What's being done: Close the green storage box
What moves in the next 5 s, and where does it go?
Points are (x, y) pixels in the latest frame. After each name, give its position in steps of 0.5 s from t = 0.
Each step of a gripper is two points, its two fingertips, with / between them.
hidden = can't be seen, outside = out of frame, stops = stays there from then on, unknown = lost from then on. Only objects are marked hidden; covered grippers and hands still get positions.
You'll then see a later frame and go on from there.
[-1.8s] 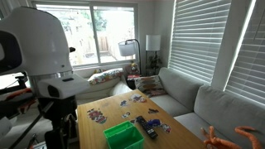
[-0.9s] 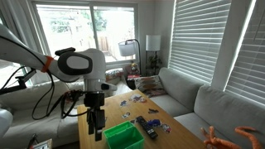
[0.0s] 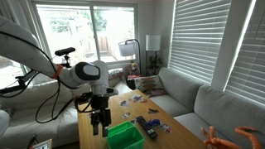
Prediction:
green storage box: (124, 137) (124, 137) (125, 137) (126, 137) (127, 137) (130, 136) (132, 136) (134, 136) (136, 136) (137, 136) (138, 136)
gripper: (105, 137)/(97, 135) (109, 137)/(100, 137) (112, 134)/(103, 135) (114, 132)/(105, 135) (118, 129)/(108, 133) (120, 127)/(111, 131) (123, 124)/(113, 128) (124, 122)/(114, 126) (126, 119)/(116, 124) (128, 117)/(118, 122) (128, 116)/(119, 120)

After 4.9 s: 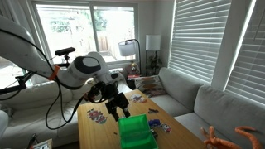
green storage box: (138, 136) (139, 137) (139, 137) (141, 138) (142, 138) (142, 139) (143, 139) (144, 140) (145, 141) stops
gripper: (128, 117)/(119, 120) (129, 118)/(119, 121) (129, 118)/(120, 120) (130, 120)/(121, 122) (131, 122)/(122, 122) (132, 122)/(123, 122) (132, 128)/(123, 126) (134, 132)/(124, 128) (136, 134)/(125, 129) (135, 141)/(125, 133) (136, 143)/(126, 134)

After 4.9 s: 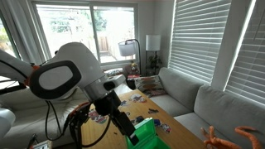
green storage box: (147, 142) (147, 142) (148, 142) (149, 143) (150, 143) (151, 144) (155, 146) (159, 147) stops
gripper: (136, 143)/(126, 134) (137, 147)/(126, 137) outside/(127, 139) outside/(128, 141) outside/(132, 143) outside/(137, 147) outside outside outside outside/(130, 134) (123, 117)/(116, 106)

